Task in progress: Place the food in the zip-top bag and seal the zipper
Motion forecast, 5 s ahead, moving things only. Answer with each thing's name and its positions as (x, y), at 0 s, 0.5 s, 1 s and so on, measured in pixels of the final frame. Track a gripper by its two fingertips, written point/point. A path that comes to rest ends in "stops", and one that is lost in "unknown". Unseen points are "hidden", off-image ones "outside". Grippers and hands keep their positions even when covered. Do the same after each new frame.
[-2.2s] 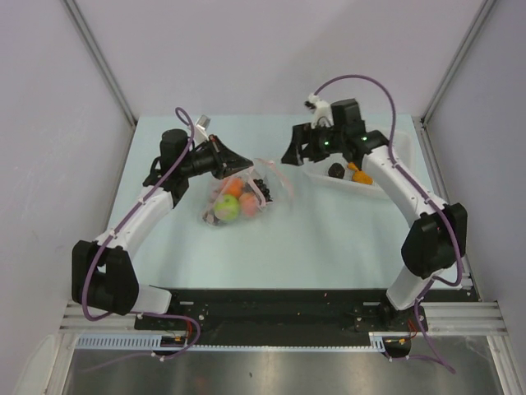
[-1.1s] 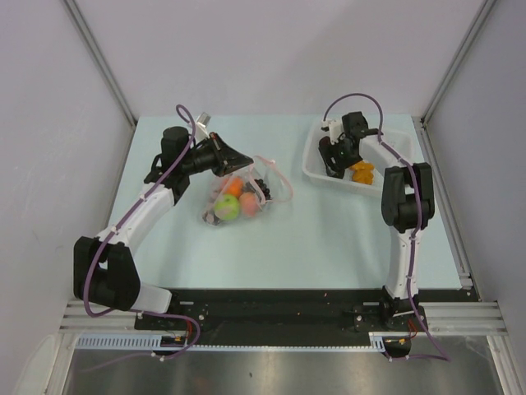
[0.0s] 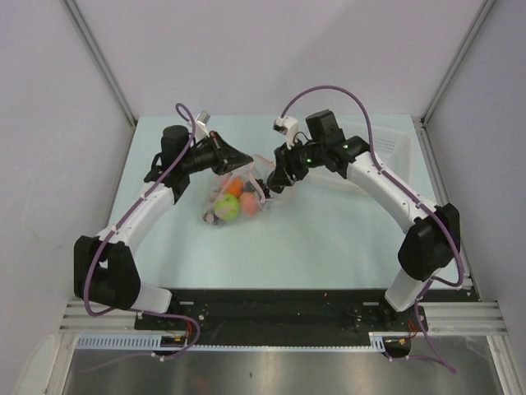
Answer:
clear zip-top bag: (245, 193) (245, 193) (245, 193) (243, 193) (267, 189) (280, 220) (279, 225) (279, 227) (276, 230) (271, 233) (270, 234)
dark avocado: (276, 184) (271, 190) (274, 193) (274, 196) hidden (261, 238) (259, 236) (258, 236) (253, 239) (249, 245) (251, 248)
green apple: (227, 207) (227, 207) (227, 207) (226, 208) (253, 196) (274, 235) (272, 237) (272, 238) (270, 239) (268, 241) (268, 244)
orange fruit: (233, 187) (233, 187) (233, 187) (233, 188) (291, 209) (300, 233) (299, 233) (299, 234) (298, 234) (291, 232) (292, 233)
peach: (248, 204) (248, 204) (248, 204) (247, 205) (277, 206) (284, 231) (283, 231) (283, 231) (280, 231) (276, 235) (277, 237)
dark grape bunch: (261, 190) (259, 189) (258, 189) (257, 190) (284, 195) (288, 218) (287, 217) (287, 218) (283, 220) (278, 223) (279, 224)
robot's left gripper: (252, 159)/(252, 159) (252, 159)/(252, 159) (252, 159)/(252, 159) (251, 165)/(251, 165) (259, 150)/(259, 150) (264, 182)/(264, 182) (269, 186)/(280, 196) (280, 205)/(280, 206) (262, 220)/(262, 220) (260, 232)/(260, 232) (265, 239)/(265, 239)
robot's right gripper: (272, 182)/(279, 175) (261, 190)/(274, 174) (285, 171)/(301, 161) (284, 190)/(284, 190) (269, 183)/(269, 183) (277, 190)/(277, 190) (277, 186)/(277, 186) (279, 186)/(281, 186) (312, 195)/(327, 175) (304, 213)/(307, 185) (285, 204)/(285, 175)

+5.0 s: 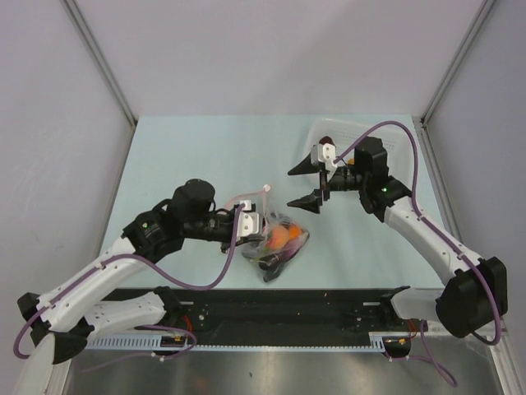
clear zip-top bag: (270, 234) (270, 235) (272, 235) (278, 236) (275, 237) (275, 237) (275, 241) (275, 242) stops
dark avocado: (251, 248) (252, 247) (254, 246) (260, 245) (259, 246) (260, 244) (258, 244) (259, 244) (261, 243) stops
orange fruit: (292, 233) (292, 234) (294, 235) (302, 242) (303, 244) (305, 245) (302, 244) (303, 245) stops
peach: (277, 237) (278, 239) (279, 239) (282, 241) (282, 244) (283, 243) (281, 241) (282, 243) (284, 244) (284, 245) (285, 248)
dark grape bunch: (279, 224) (279, 225) (280, 225) (285, 228) (285, 230) (286, 229) (284, 229) (285, 230) stops
robot's left gripper: (264, 238)/(264, 238) (269, 245)/(269, 245) (269, 247)/(269, 247) (255, 215)/(261, 248) (265, 176)/(280, 209) (269, 201)/(273, 210) (274, 213)/(274, 213) (276, 216)/(276, 216) (275, 209)/(277, 220) (288, 202)/(291, 215) (292, 207)/(293, 208)
robot's right gripper: (287, 204)/(287, 174) (275, 211)/(271, 186) (271, 198)/(271, 198) (286, 197)/(286, 197) (287, 197)/(287, 197) (288, 199)/(288, 199) (291, 220)/(291, 190) (291, 217)/(289, 195) (288, 210)/(288, 210) stops

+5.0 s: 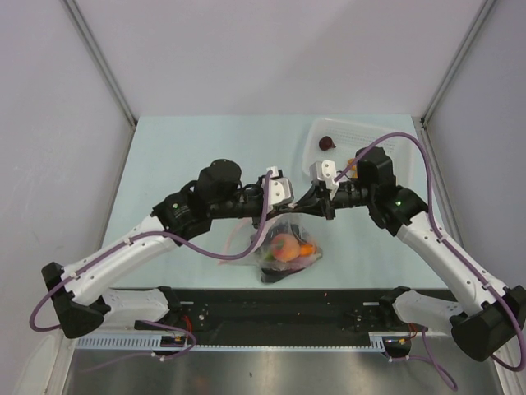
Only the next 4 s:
clear zip-top bag: (278, 244) (284, 236) (288, 216) (280, 202) (242, 147) (255, 193) (265, 216) stops
dark avocado: (261, 239) (264, 239) (268, 222) (262, 215) (221, 150) (244, 191) (249, 214) stops
green apple: (275, 252) (279, 252) (283, 233) (277, 223) (232, 158) (239, 174) (243, 192) stops
orange fruit: (306, 249) (311, 245) (314, 224) (308, 220) (260, 156) (263, 166) (268, 181) stops
peach: (285, 248) (288, 248) (293, 229) (286, 220) (241, 158) (261, 198) (268, 218) stops
dark grape bunch: (288, 232) (293, 231) (298, 213) (293, 206) (251, 144) (267, 181) (274, 199) stops
robot's left gripper: (292, 207)/(292, 208) (274, 210)/(275, 211) (238, 212)/(238, 213) (218, 190)/(218, 191) (200, 135)/(201, 136) (229, 233)/(229, 234) (230, 250)/(232, 269) (218, 196)/(232, 223) (191, 178)/(213, 184)
robot's right gripper: (291, 208)/(291, 208) (303, 193)/(303, 193) (317, 179)/(317, 179) (303, 160)/(303, 160) (274, 119)/(274, 119) (285, 200)/(285, 200) (304, 250)/(303, 232) (325, 213)/(338, 188) (359, 169)/(383, 165)

